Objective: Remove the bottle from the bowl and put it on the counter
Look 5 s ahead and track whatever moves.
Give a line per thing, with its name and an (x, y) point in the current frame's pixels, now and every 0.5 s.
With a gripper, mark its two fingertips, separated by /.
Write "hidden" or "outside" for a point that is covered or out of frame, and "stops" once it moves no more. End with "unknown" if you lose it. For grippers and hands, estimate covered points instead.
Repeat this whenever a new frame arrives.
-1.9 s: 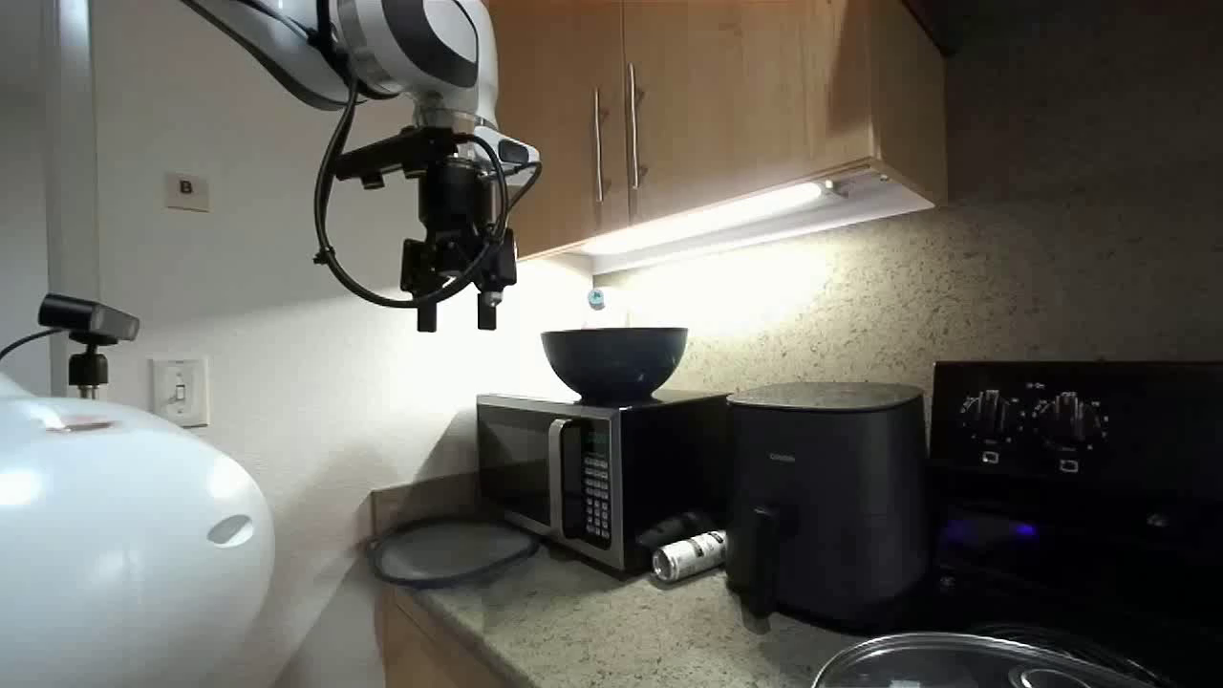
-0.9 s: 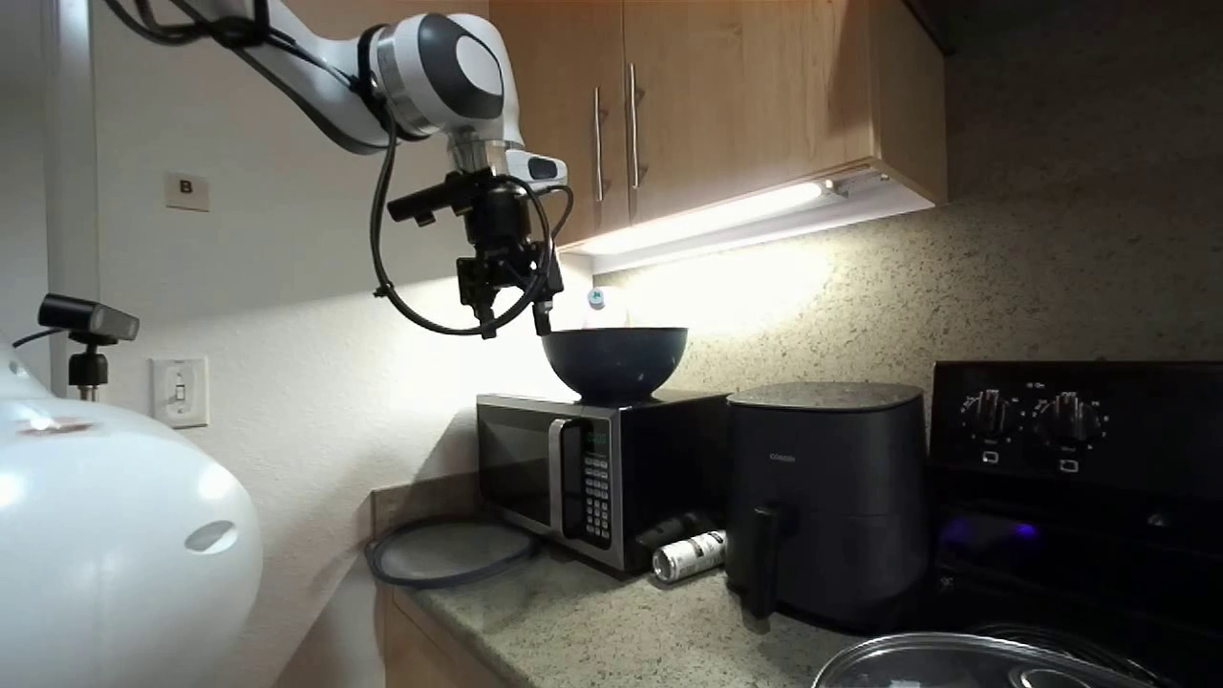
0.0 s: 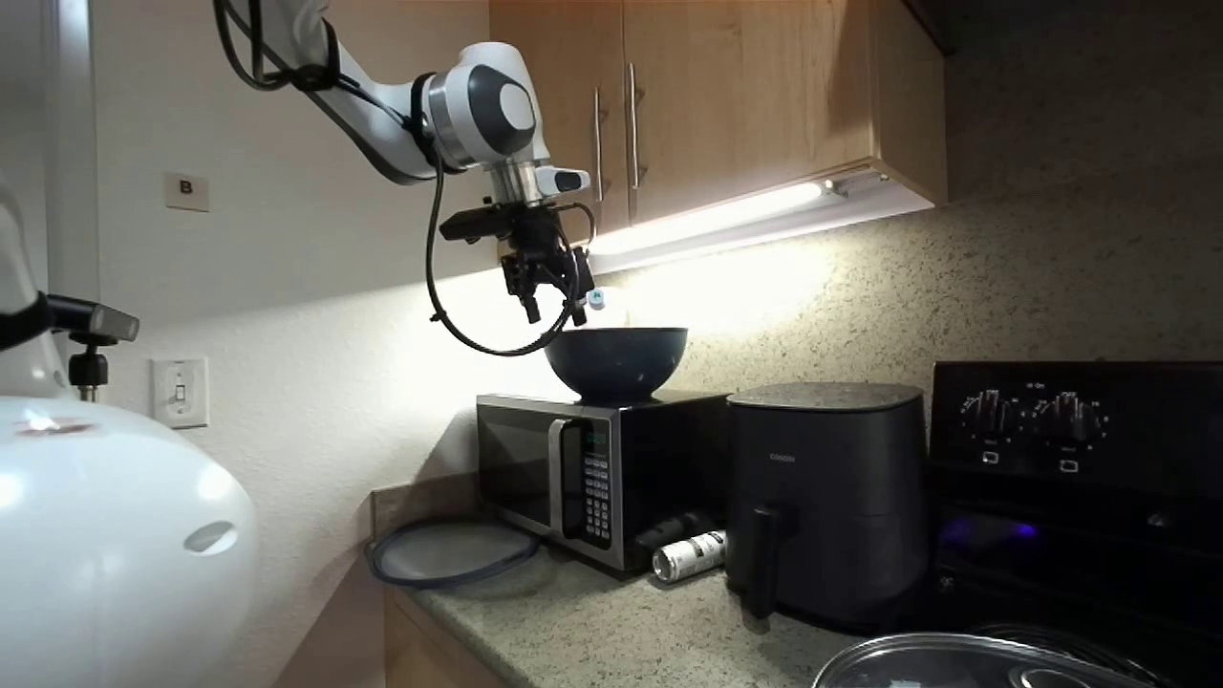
clear plastic bottle with orange label: (621, 346) (621, 346) (621, 346) (621, 346) (621, 346) (621, 346) (621, 346) (624, 343) (633, 314) (644, 279) (649, 272)
robot gripper: (533, 321)/(581, 323) (574, 316)/(606, 318) (582, 306)/(615, 312) (566, 302)/(612, 310) (575, 290)/(623, 298) (575, 292)/(623, 302) (577, 309)/(608, 314) (579, 313)/(598, 315) (583, 285)/(601, 286) (589, 251)/(606, 249) (589, 237)/(606, 235)

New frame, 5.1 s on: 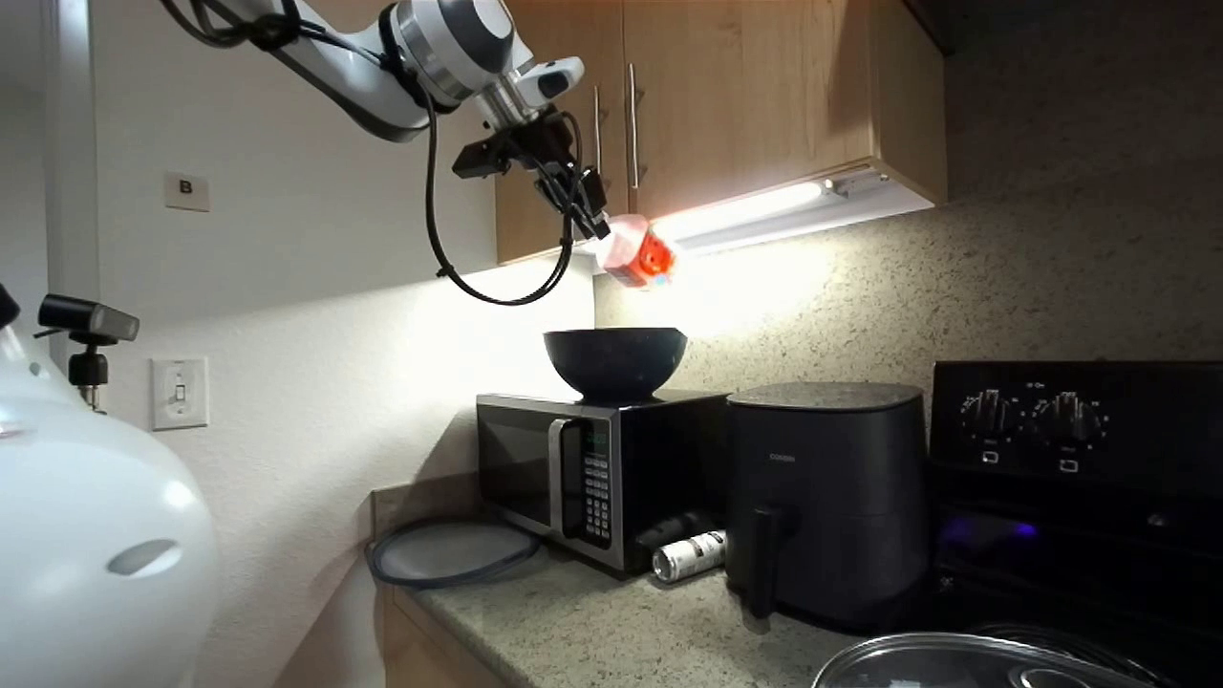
clear plastic bottle with orange label: (650, 273) (626, 318) (613, 338) (611, 350) (577, 411) (546, 432) (515, 454) (494, 474) (491, 490) (506, 505) (530, 519)
robot gripper: (589, 237)/(606, 235) (555, 264)/(570, 262) (537, 281)/(552, 281) (531, 294)/(546, 292) (495, 344)/(508, 346) (473, 356)/(486, 360) (452, 368)/(464, 373) (440, 381)/(451, 387) (446, 393)/(456, 400) (467, 403)/(477, 412) (490, 412)/(499, 421)

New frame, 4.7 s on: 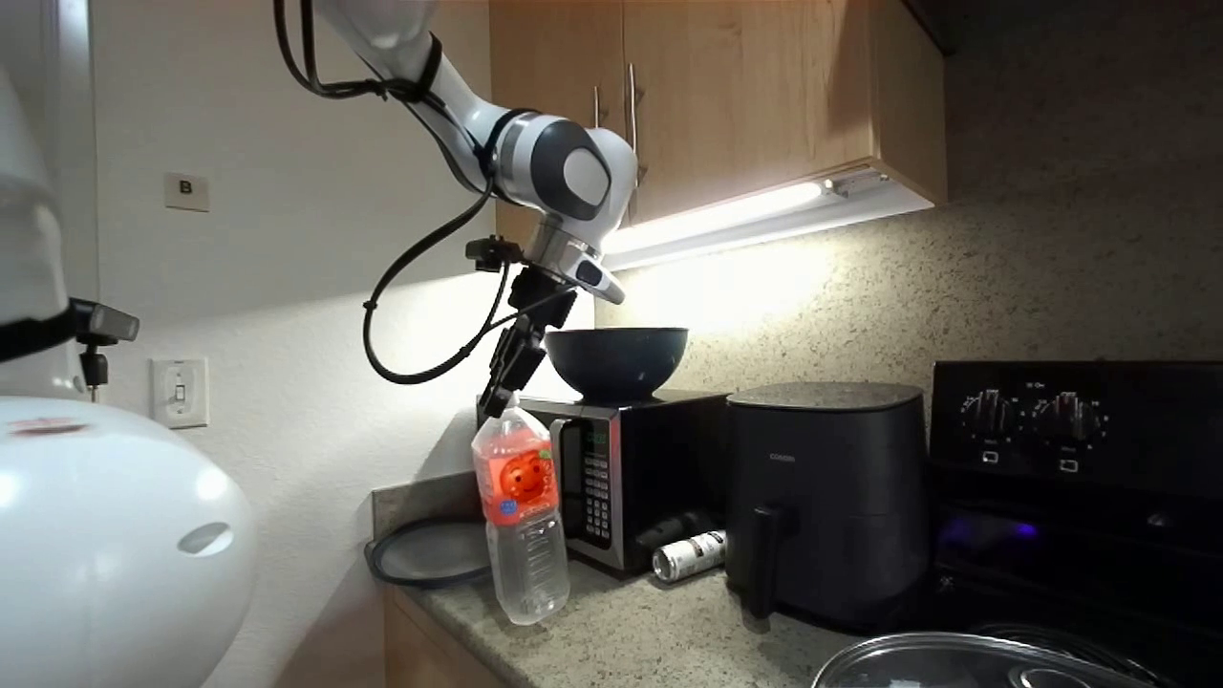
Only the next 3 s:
clear plastic bottle with orange label: (520, 512) (538, 525) (548, 535) (559, 535) stops
robot gripper: (481, 407)/(491, 417) (497, 416)/(507, 424) (506, 424)/(515, 431) (507, 423)/(518, 434) (502, 404)/(514, 417) (490, 373)/(502, 387) (477, 342)/(491, 356)

